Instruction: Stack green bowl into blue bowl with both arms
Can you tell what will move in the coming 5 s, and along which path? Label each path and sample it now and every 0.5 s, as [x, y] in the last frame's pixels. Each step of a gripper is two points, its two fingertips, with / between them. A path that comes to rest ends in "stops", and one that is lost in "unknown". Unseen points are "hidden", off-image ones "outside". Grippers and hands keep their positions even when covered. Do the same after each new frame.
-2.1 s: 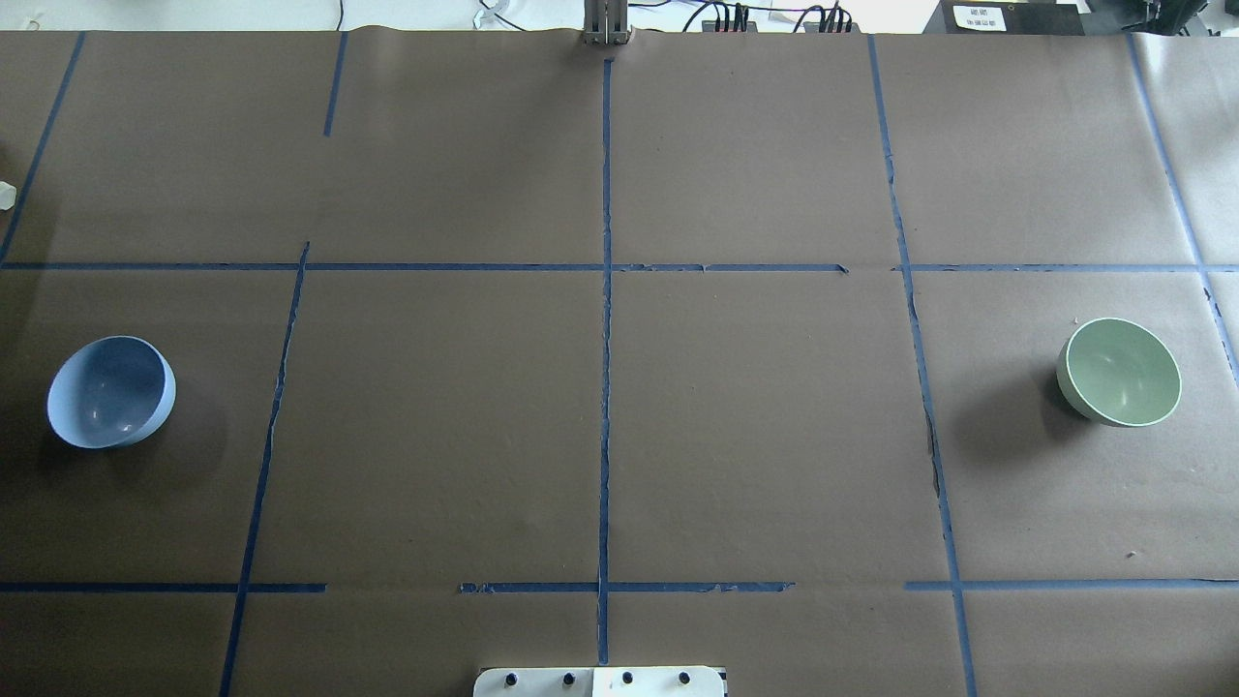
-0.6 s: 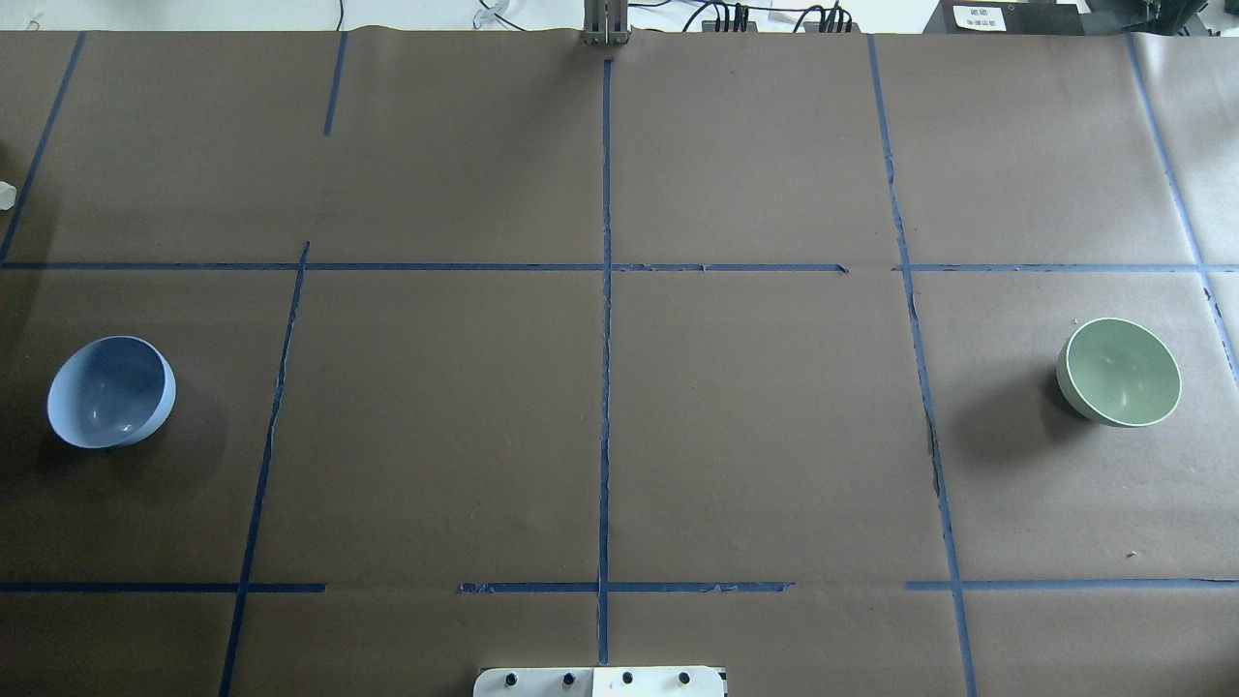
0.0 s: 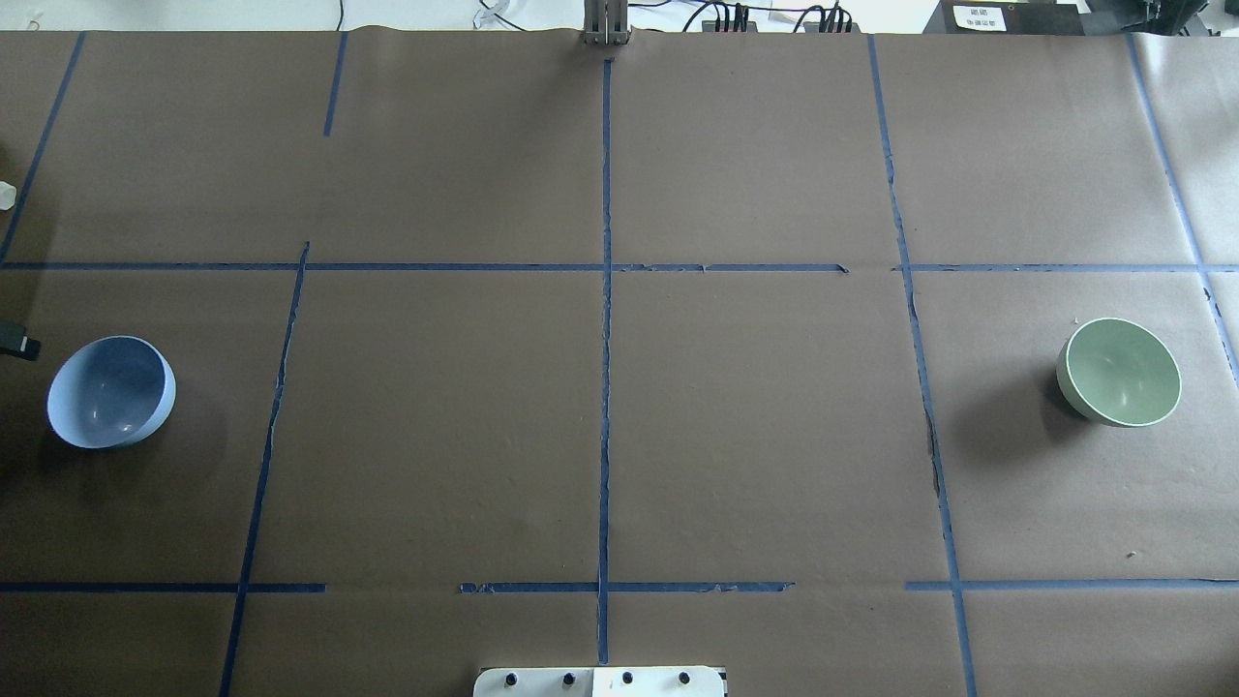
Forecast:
blue bowl: [112, 391] [112, 391] [116, 388] [184, 336] [387, 300] [562, 346] [609, 368] stops
robot's left gripper: outside/[32, 352] [21, 390]/[90, 393] [64, 392]/[89, 392] [137, 349]/[140, 348] [321, 304]/[324, 303] [532, 376]/[536, 375] [560, 389]/[564, 388] [552, 391]/[556, 390] [424, 369]/[495, 360] [93, 312]/[180, 334] outside

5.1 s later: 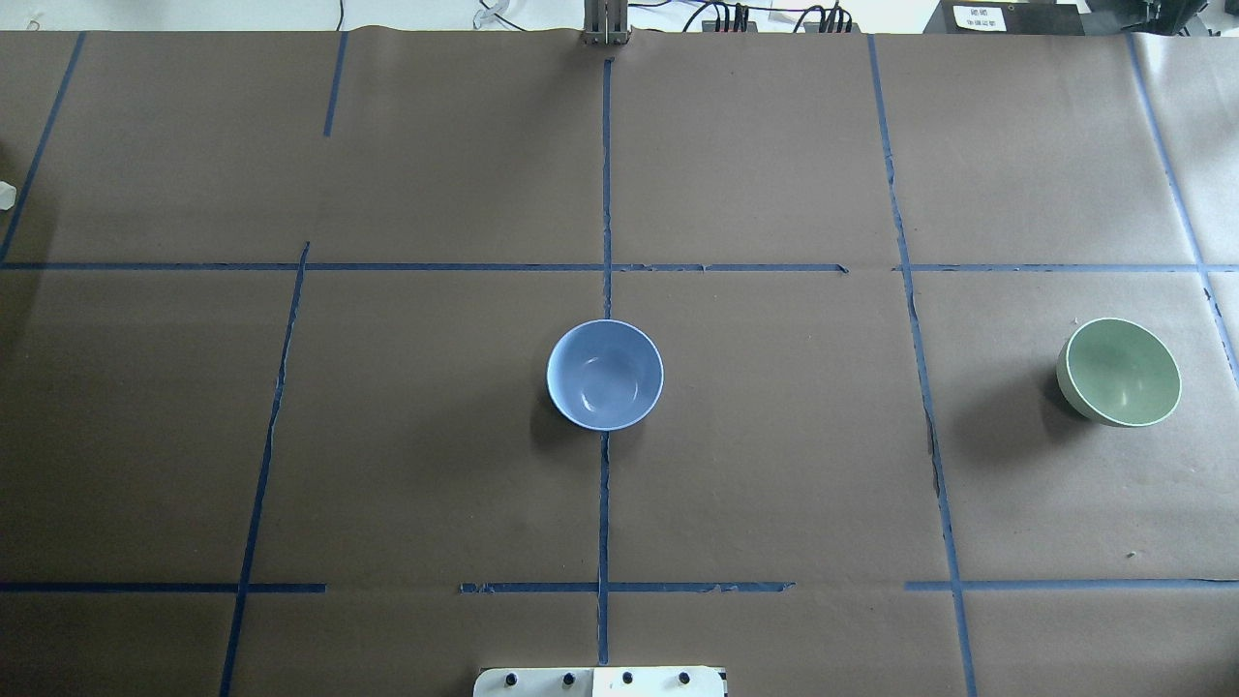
green bowl: [1119, 372] [1119, 372] [1119, 372] [1119, 372] [1095, 361] [964, 333] [741, 301] [662, 332] [608, 364] stops
robot's right gripper: outside [1226, 358]/outside [1148, 365]/[1208, 366] [1137, 385]/[1177, 385] [1142, 379]/[1146, 379] [1043, 329]/[1046, 330] [788, 322]/[793, 324] [660, 361]/[664, 362] [654, 385]/[658, 387] [645, 381]/[668, 390] [687, 307]/[752, 326]

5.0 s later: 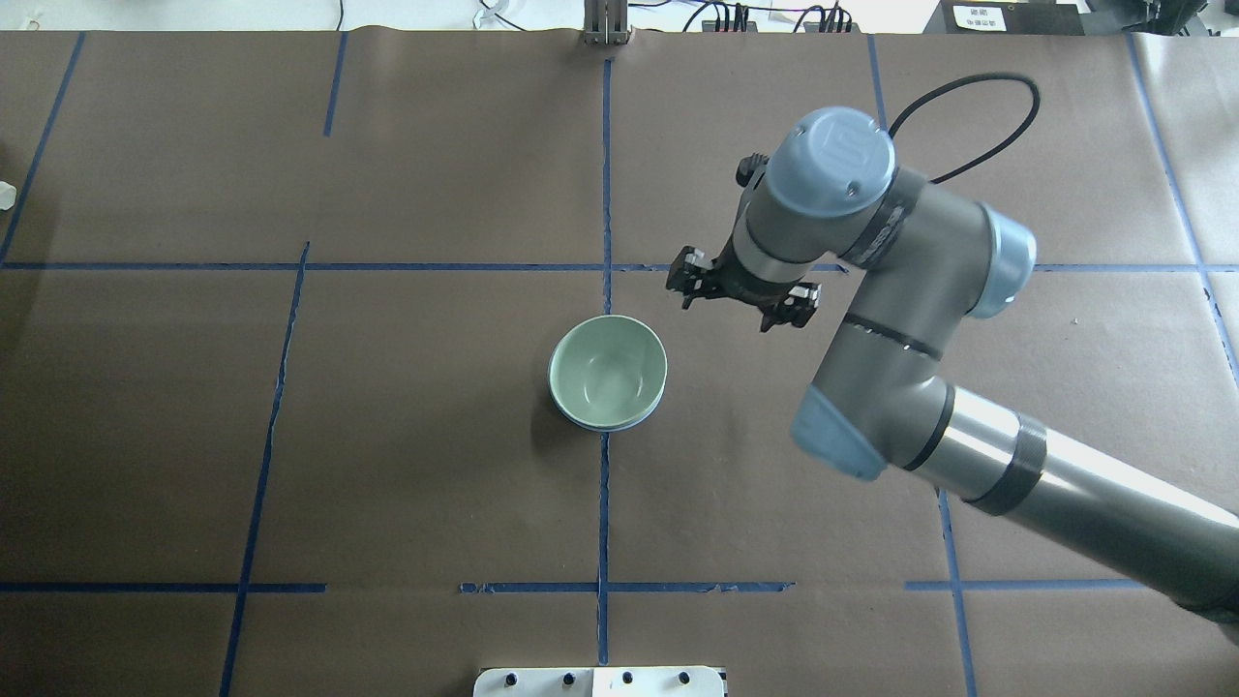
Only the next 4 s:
robot's right gripper: [690, 305]/[755, 324] [900, 227]/[972, 229] [1127, 270]/[1196, 255] outside outside stops

